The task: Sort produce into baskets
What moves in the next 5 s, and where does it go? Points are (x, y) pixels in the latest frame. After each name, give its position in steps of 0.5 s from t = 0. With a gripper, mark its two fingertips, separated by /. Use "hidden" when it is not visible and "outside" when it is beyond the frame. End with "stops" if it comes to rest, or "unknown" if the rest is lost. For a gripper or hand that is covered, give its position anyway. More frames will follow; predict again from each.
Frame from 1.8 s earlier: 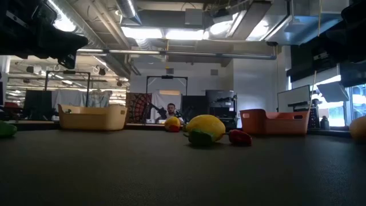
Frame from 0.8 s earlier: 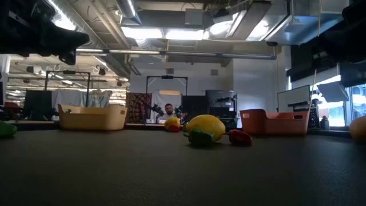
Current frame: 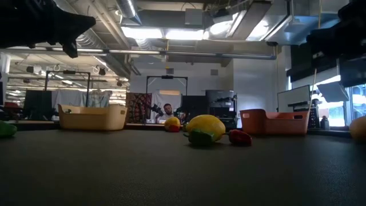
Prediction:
yellow lemon: (205, 128) (205, 128) (205, 128) (205, 128) (205, 128) (205, 128) (205, 125) (205, 121) (205, 117) (184, 64) (149, 45)
left gripper: (95, 19)/(94, 23) (127, 21)/(127, 25) (156, 28)/(155, 31) (180, 40)/(178, 47) (202, 57)/(195, 70) (211, 88)/(201, 100) (211, 100)/(199, 109) (212, 107)/(198, 112) (212, 114)/(197, 116) (189, 60)/(177, 65) (155, 43)/(141, 47)
right gripper: (307, 37)/(308, 41) (301, 38)/(301, 42) (297, 34)/(297, 39) (297, 25)/(296, 33) (296, 26)/(295, 34) (293, 30)/(293, 36) (293, 32)/(293, 38) (292, 34)/(292, 40) (292, 37)/(292, 42) stops

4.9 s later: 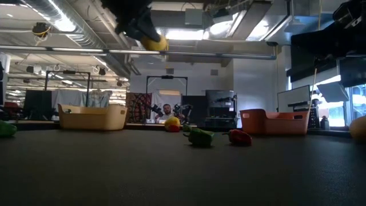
yellow lemon: (154, 43) (128, 55) hidden hidden hidden hidden hidden hidden hidden hidden hidden
left gripper: (160, 39)/(146, 45) (135, 56)/(122, 55) (128, 79)/(115, 78) (120, 102)/(108, 101) (119, 111)/(104, 110) (121, 112)/(104, 112) (129, 96)/(115, 97) (143, 70)/(134, 73) (163, 53)/(159, 60) (182, 65)/(179, 72) (196, 111)/(189, 112)

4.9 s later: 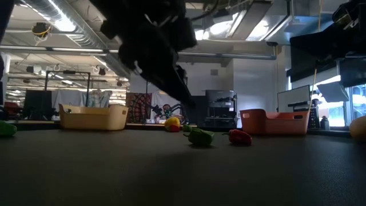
green pepper: (200, 137) (200, 137) (201, 134) (206, 120) (213, 88) (226, 54) (232, 38) (233, 33) (233, 30) (233, 27) (239, 37)
left gripper: (194, 106)/(188, 107) (200, 129)/(191, 129) (199, 136)/(194, 134) (206, 121)/(201, 119) (214, 88)/(208, 88) (225, 53)/(221, 55) (234, 36)/(230, 39) (236, 30)/(232, 35) (235, 27)/(231, 33) (234, 24)/(230, 30) (214, 38)/(213, 50)
right gripper: (290, 39)/(290, 43) (290, 39)/(290, 44) (290, 41)/(291, 45) (292, 39)/(292, 44) (291, 38)/(290, 45) (282, 39)/(281, 48) (261, 23)/(260, 35) (246, 15)/(245, 28) (238, 19)/(239, 31) (231, 23)/(232, 33) (233, 35)/(235, 42)

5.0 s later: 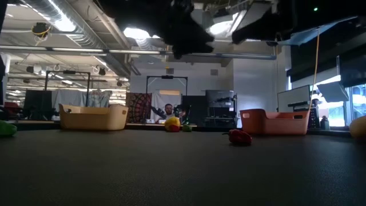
green pepper: (239, 37) (240, 68) (249, 92) hidden hidden hidden hidden hidden hidden hidden hidden
left gripper: (214, 38)/(213, 50) (204, 61)/(201, 71) stops
right gripper: (233, 35)/(235, 42) (235, 68)/(239, 71) (244, 92)/(248, 95) (250, 110)/(255, 112) (250, 114)/(260, 115) (246, 109)/(252, 109) (234, 79)/(238, 82) (233, 90)/(237, 94) (235, 109)/(237, 110) (238, 126)/(237, 124) (240, 138)/(237, 133)

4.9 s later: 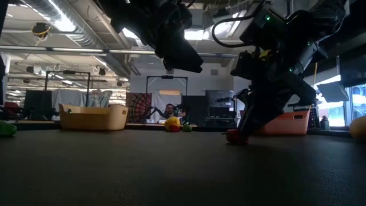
red pepper: (237, 137) (244, 123) (278, 77) (332, 39) hidden hidden hidden hidden hidden hidden hidden
right gripper: (240, 139)/(237, 134) (247, 125)/(244, 120) (283, 78)/(278, 73) (335, 43)/(326, 35) outside outside outside outside outside outside outside

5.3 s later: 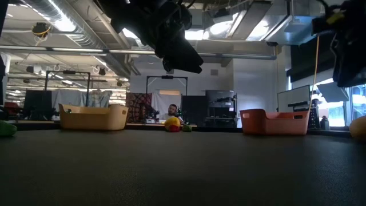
orange-yellow oval fruit: (361, 129) (361, 129) (361, 129) (361, 129) (360, 129) (344, 119) (289, 98) (245, 76) (220, 54) (209, 45) (205, 43)
left gripper: (203, 62)/(201, 72) (203, 62)/(201, 72) (203, 62)/(201, 72) (203, 62)/(201, 72) (203, 62)/(201, 72) (201, 59)/(199, 69) (195, 34)/(195, 44) (195, 16)/(195, 27) (198, 10)/(199, 22) (204, 17)/(200, 30) (206, 29)/(198, 39)
right gripper: (340, 86)/(335, 81) (356, 94)/(341, 89) (365, 104)/(354, 104) (365, 116)/(358, 114) (365, 127)/(359, 122) (350, 124)/(342, 117) (294, 102)/(289, 95) (246, 76)/(247, 74) (218, 53)/(223, 57) (208, 43)/(213, 49) (204, 41)/(208, 47)

